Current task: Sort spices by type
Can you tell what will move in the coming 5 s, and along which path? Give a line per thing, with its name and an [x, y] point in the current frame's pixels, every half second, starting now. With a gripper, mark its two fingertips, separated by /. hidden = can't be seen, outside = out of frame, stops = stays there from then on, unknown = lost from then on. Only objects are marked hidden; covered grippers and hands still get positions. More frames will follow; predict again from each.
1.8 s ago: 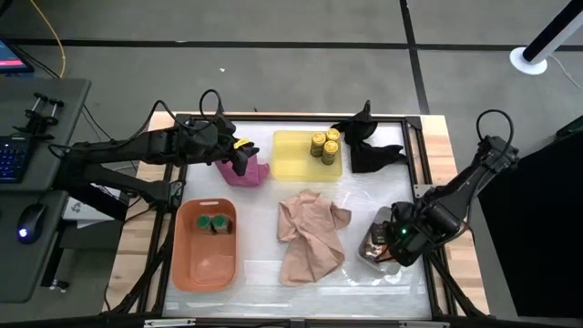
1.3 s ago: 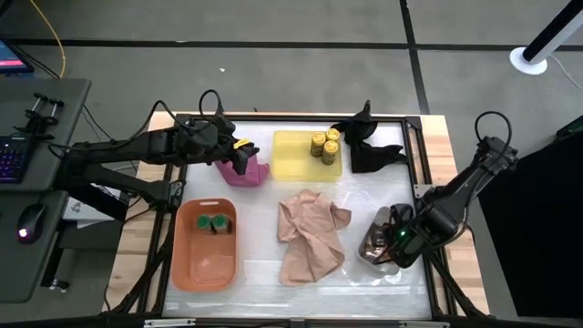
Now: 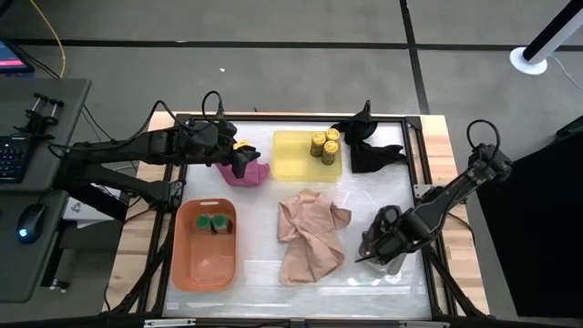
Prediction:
gray metal tray: [384, 241] [384, 241] [384, 242] [380, 243] [373, 244] stops
orange spice packet: hidden [384, 245] [384, 245] hidden [370, 244] stops
robot's left gripper: [256, 148]/[260, 152] [256, 148]/[260, 152] [257, 149]/[261, 152] [267, 165]/[271, 169] [271, 161]/[275, 166] [293, 190]/[294, 195] [251, 169]/[251, 169] [216, 168]/[216, 168] [210, 154]/[210, 154] [220, 155]/[220, 155] [220, 155]/[220, 155]
robot's right gripper: [380, 243]/[392, 242] [394, 244]/[395, 244] [395, 247]/[396, 246] [380, 258]/[380, 258] [374, 255]/[374, 255] [371, 253]/[371, 253] [352, 245]/[352, 245] [348, 240]/[348, 240] [343, 238]/[343, 238] [343, 238]/[343, 238] [347, 223]/[347, 223]

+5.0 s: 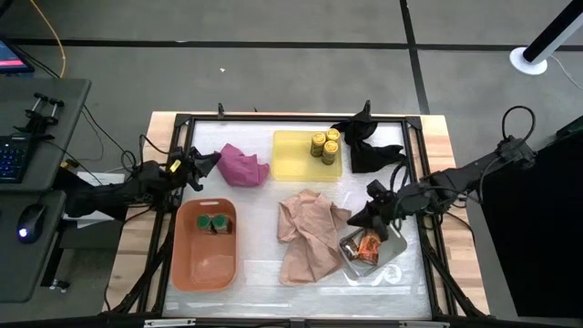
robot's left gripper: [220, 155]/[220, 155] [220, 154]/[220, 154] [220, 153]/[220, 153] [220, 154]/[220, 154] [220, 154]/[220, 154] [220, 154]/[220, 154] [221, 154]/[221, 154] [221, 155]/[221, 155] [221, 155]/[221, 155] [229, 185]/[229, 185] [229, 186]/[229, 186]
robot's right gripper: [347, 223]/[347, 223] [362, 204]/[362, 204] [363, 196]/[363, 196] [360, 195]/[360, 195] [358, 200]/[358, 200] [363, 197]/[363, 197] stops

